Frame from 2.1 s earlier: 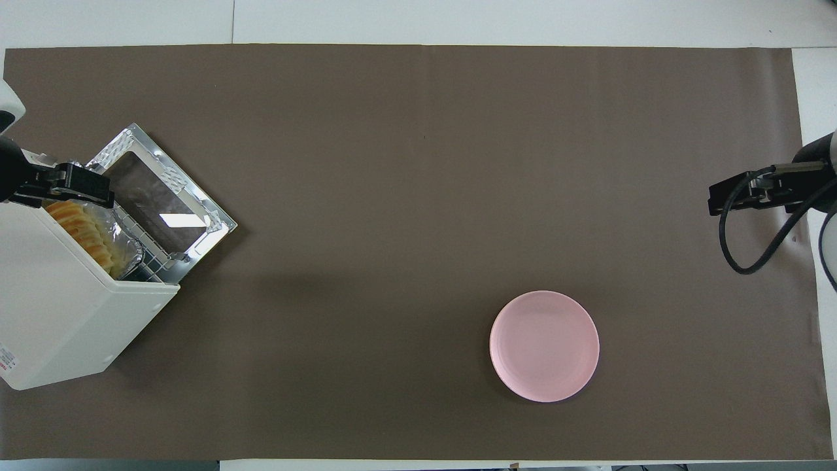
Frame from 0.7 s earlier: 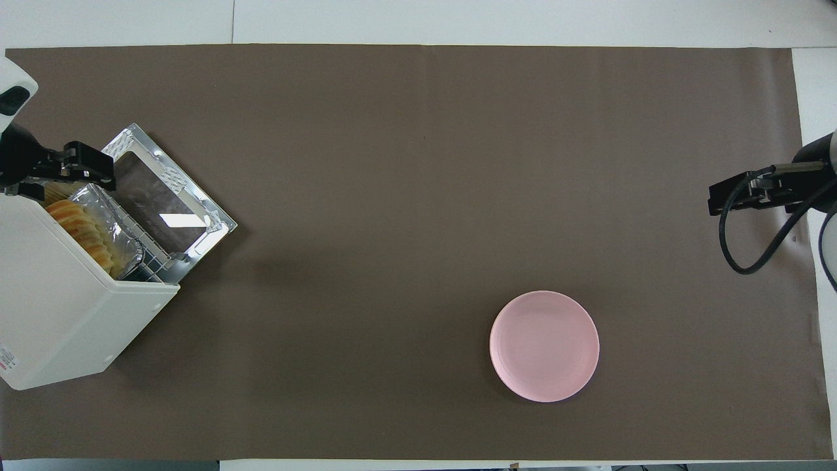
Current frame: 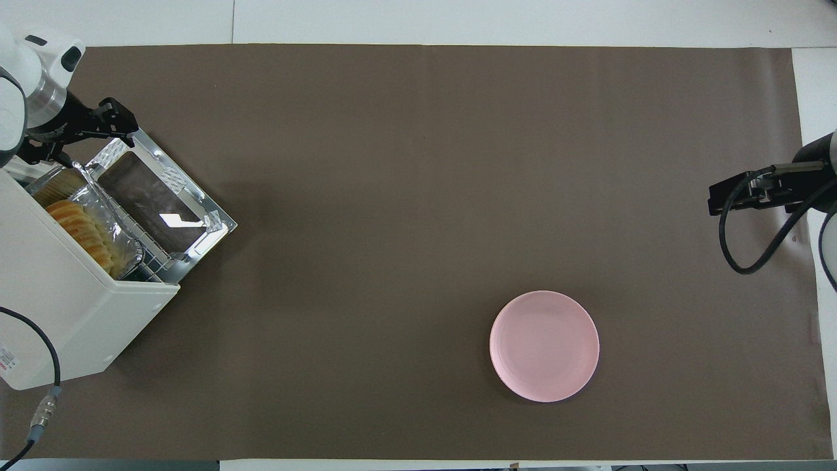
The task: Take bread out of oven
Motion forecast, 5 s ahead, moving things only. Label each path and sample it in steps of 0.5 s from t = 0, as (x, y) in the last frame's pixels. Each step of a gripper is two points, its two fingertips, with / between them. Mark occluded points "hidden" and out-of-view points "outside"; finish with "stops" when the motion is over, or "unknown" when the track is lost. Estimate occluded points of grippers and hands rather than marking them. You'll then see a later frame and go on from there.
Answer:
aluminium foil tray: (86, 232) (86, 232) (86, 232) (99, 225) (163, 214) (267, 204) (372, 221) (406, 230) stops
golden ridged bread roll: (82, 235) (82, 235) (82, 235) (92, 230) (156, 220) (263, 209) (366, 225) (398, 234) stops
robot's left gripper: (125, 141)/(67, 160) (141, 163)/(88, 186) (147, 179)/(95, 201) (139, 191)/(117, 201) (175, 162)/(175, 162) (314, 166)/(313, 166) (422, 204)/(421, 204) (443, 223)/(442, 223) (462, 220)/(432, 219) (398, 159)/(344, 169) (226, 150)/(166, 161)
robot's right gripper: (787, 204)/(715, 206) (787, 204)/(715, 206) (787, 204)/(715, 206) (787, 204)/(715, 206) (787, 204)/(715, 206) (787, 204)/(715, 206) (787, 204)/(715, 206) (787, 204)/(715, 206) (787, 204)/(715, 206) (786, 203)/(714, 208) (717, 192)/(653, 208)

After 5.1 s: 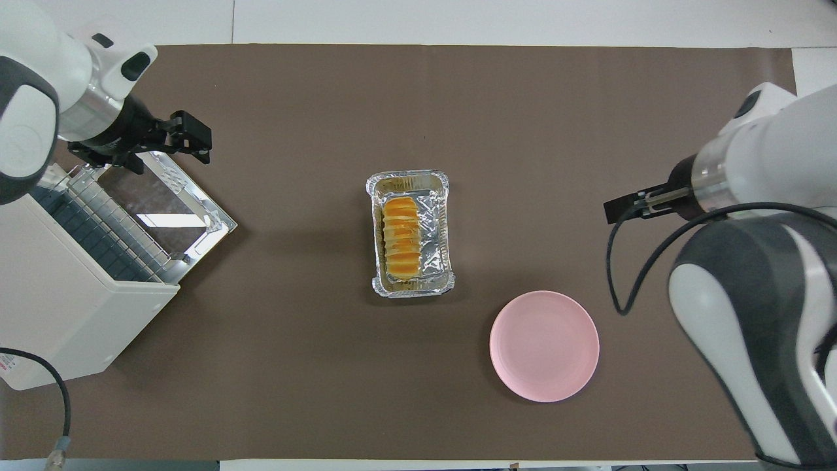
aluminium foil tray: (409, 233) (409, 233) (409, 233) (409, 233) (418, 216) (476, 202) (553, 194) stops
golden ridged bread roll: (402, 237) (402, 237) (402, 237) (402, 237) (410, 220) (466, 208) (540, 202) stops
robot's left gripper: (202, 155)/(141, 165) (147, 208)/(81, 217) (151, 226)/(85, 234) (144, 226)/(78, 235) (142, 224)/(76, 234) (141, 224)/(75, 233) stops
robot's right gripper: (682, 197)/(620, 212) (528, 213)/(476, 215) (472, 232)/(428, 227) (445, 239)/(428, 237) (441, 229)/(440, 229) (550, 180)/(549, 180) (586, 198)/(585, 198) (604, 193)/(582, 192) (596, 181)/(549, 181) (575, 184)/(533, 183) (556, 191)/(520, 190)

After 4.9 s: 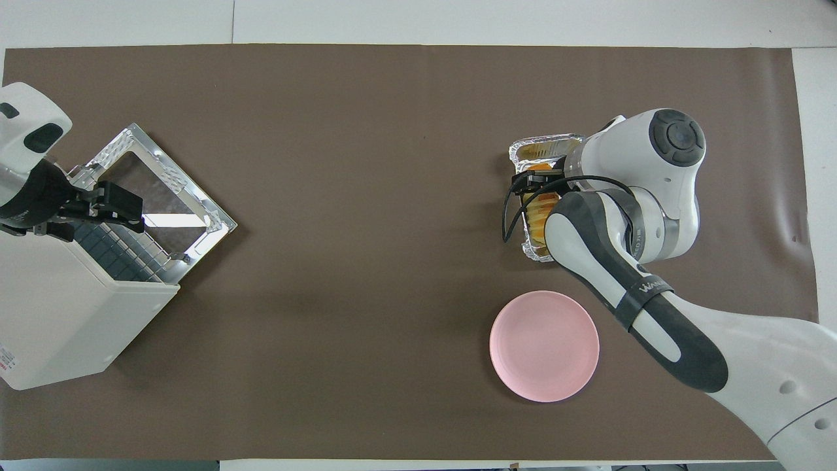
golden ridged bread roll: (544, 204) (544, 204) (544, 204) (544, 206) (548, 248) (553, 289) (550, 329) (544, 348) stops
robot's right gripper: (559, 191)/(519, 190) (558, 191)/(523, 189) (564, 193)/(523, 191) (553, 196)/(532, 194) (562, 186)/(555, 186) (585, 273)/(577, 273) (553, 325)/(545, 325) (548, 342)/(540, 342) (559, 334)/(526, 334) (616, 274)/(559, 272) (732, 218)/(662, 225)

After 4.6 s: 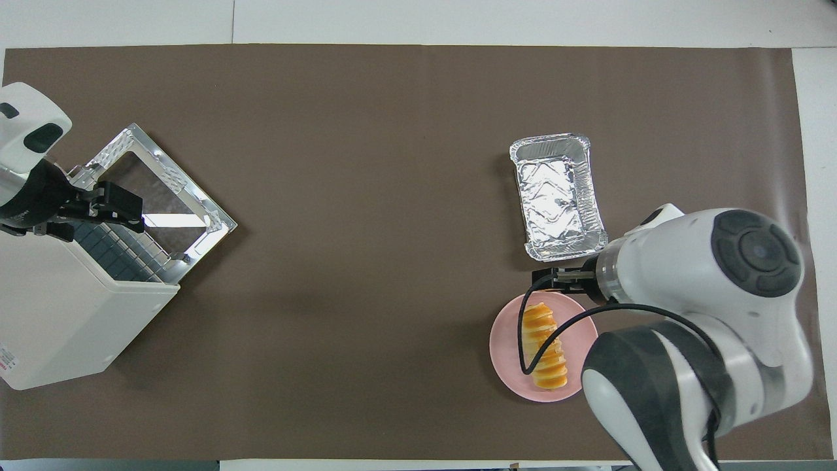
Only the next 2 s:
robot's right gripper: (647, 259)/(586, 258) (746, 209)/(673, 217) (786, 204)/(712, 208) (792, 208)/(718, 211) (794, 212)/(721, 213)

